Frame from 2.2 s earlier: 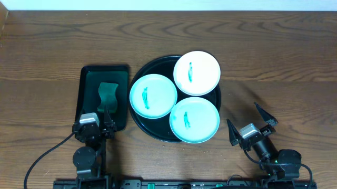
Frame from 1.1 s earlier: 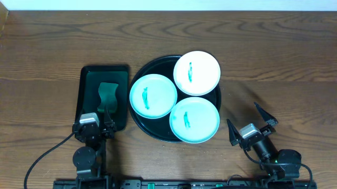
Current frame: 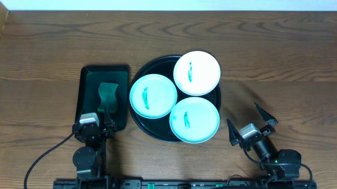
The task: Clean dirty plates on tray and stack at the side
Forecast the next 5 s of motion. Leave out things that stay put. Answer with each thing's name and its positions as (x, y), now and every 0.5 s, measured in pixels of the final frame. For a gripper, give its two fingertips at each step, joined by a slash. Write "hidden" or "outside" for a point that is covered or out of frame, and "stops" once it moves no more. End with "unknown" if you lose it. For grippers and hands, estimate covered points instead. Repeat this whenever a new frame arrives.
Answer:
robot's left gripper: (84, 110)/(105, 106) (84, 110)/(105, 106) (84, 110)/(105, 107) (79, 94)/(101, 91) (77, 81)/(99, 77) (78, 83)/(100, 78) (83, 94)/(103, 88) (80, 93)/(100, 88) (87, 98)/(106, 93) (101, 100)/(113, 98) (106, 97)/(112, 96)
robot's right gripper: (228, 118)/(253, 103) (229, 118)/(254, 102) (226, 119)/(252, 102) (221, 95)/(243, 71) (213, 66)/(232, 57) (193, 63)/(210, 64) (172, 89)/(179, 88) (173, 93)/(178, 92) stops

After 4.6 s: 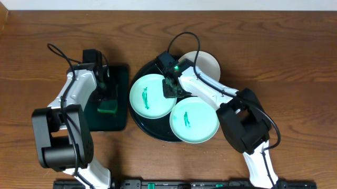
green sponge: (108, 98) (107, 99) (120, 93) (135, 92) (150, 97) (149, 99) (148, 100) (144, 90) (147, 96) (141, 92) (144, 92)
robot's left gripper: (103, 98)/(113, 96) (108, 97)/(109, 97) (102, 83)/(103, 83) (137, 89)/(138, 89) (150, 93)/(151, 93) (149, 97)/(150, 97) (153, 102)/(154, 102) (140, 87)/(141, 86) (150, 93)/(151, 93) (141, 90)/(142, 90) (150, 91)/(151, 91)

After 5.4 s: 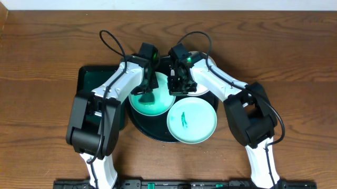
green sponge: (147, 92) (151, 93) (146, 92) (139, 72) (121, 70) (104, 69) (94, 68) (99, 69) (112, 70) (116, 70) (116, 70)
mint green plate: (152, 94) (152, 94) (151, 96) (152, 94) (154, 88) (156, 81) (156, 78) (161, 76) (195, 61) (239, 60) (246, 72)
robot's left gripper: (145, 89)/(146, 89) (149, 91)/(150, 90) (153, 92)/(154, 92) (128, 61)/(129, 61) (91, 66)/(92, 66) (91, 66)/(92, 65) (91, 65)/(92, 65) (92, 66)/(93, 66) (112, 66)/(113, 65) (114, 66)/(115, 65) (114, 65)/(115, 64)
robot's right gripper: (175, 94)/(175, 94) (174, 94)/(174, 94) (174, 95)/(174, 95) (174, 94)/(174, 94) (173, 84)/(173, 84) (174, 69)/(174, 69) (172, 70)/(172, 70) (171, 73)/(171, 73) (220, 54)/(220, 54) (269, 60)/(269, 60) (267, 85)/(267, 85)

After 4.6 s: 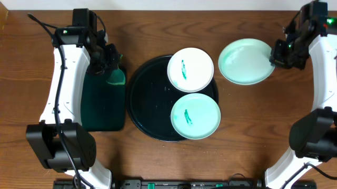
green sponge: (116, 70) (116, 70) (115, 70) (111, 74) (104, 78) (102, 81) (116, 85) (139, 99) (147, 103) (150, 104) (151, 105)
mint green plate: (246, 61) (246, 75) (246, 83) stops
mint green plate: (196, 117) (196, 117) (196, 117) (196, 117) (187, 115) (166, 110) (154, 106) (154, 104) stops
robot's left gripper: (114, 66)/(115, 65) (114, 65)/(115, 64) (113, 65)/(114, 64) (108, 70)/(109, 70) (99, 73)/(100, 73) (98, 76)/(99, 75) (115, 81)/(116, 80) (142, 99)/(143, 99) (149, 101)/(151, 101) (154, 93)/(155, 92) (157, 103)/(158, 102)
robot's right gripper: (273, 64)/(273, 64) (268, 86)/(268, 86) (247, 87)/(255, 89) (219, 106)/(228, 106) (214, 113)/(214, 113) (181, 100)/(181, 100) (178, 100)/(178, 100) stops

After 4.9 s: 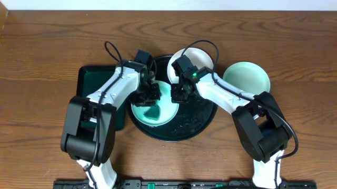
green sponge: (152, 106) (149, 100) (152, 99) (149, 100) (125, 90) (101, 79) (102, 78) (103, 76) (104, 72) (104, 72) (108, 74)
mint green plate: (155, 103) (153, 100) (153, 100) (153, 100) (158, 96) (164, 92) (168, 88) (172, 83) (260, 68) (246, 82) (246, 82)
robot's left gripper: (155, 104)/(156, 104) (146, 97)/(147, 96) (155, 96)/(156, 96) (148, 99)/(149, 99) (125, 75)/(127, 74) (96, 75)/(97, 74) (96, 74)/(97, 73) (97, 71)/(98, 70) (98, 67)/(99, 67) (99, 68)/(100, 67) (104, 70)/(105, 70)
robot's right gripper: (177, 99)/(177, 99) (176, 99)/(176, 99) (176, 99)/(176, 99) (177, 99)/(177, 99) (177, 99)/(177, 99) (183, 75)/(183, 75) (174, 74)/(174, 74) (193, 72)/(193, 72) (286, 75)/(286, 75) (264, 85)/(271, 88) (244, 52)/(255, 53)

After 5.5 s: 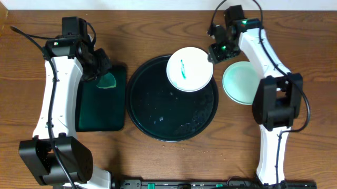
green sponge: (106, 75) (106, 76) (109, 76) (124, 77) (151, 88) (167, 90) (170, 89) (165, 90) (142, 87) (116, 81) (101, 77)
white plate: (190, 69) (188, 71) (179, 81) (171, 92) (171, 92) (171, 92) (171, 92) (171, 92) (172, 91) (176, 83) (178, 78)
robot's left gripper: (103, 70)/(104, 69) (103, 70)/(104, 70) (103, 71)/(104, 70) (122, 71)/(123, 71) (158, 88)/(159, 88) (176, 85)/(177, 85) (164, 90)/(165, 90) (168, 83)/(169, 83) (140, 83)/(141, 83) (96, 69)/(98, 68) (97, 71)/(98, 71)
robot's right gripper: (209, 60)/(217, 57) (208, 61)/(208, 61) (198, 70)/(198, 70) (192, 88)/(192, 88) (192, 88)/(192, 88) (192, 88)/(192, 88) (192, 88)/(192, 88) (192, 88)/(192, 88) (192, 88)/(192, 88) (198, 81)/(198, 81) (189, 67)/(189, 67)

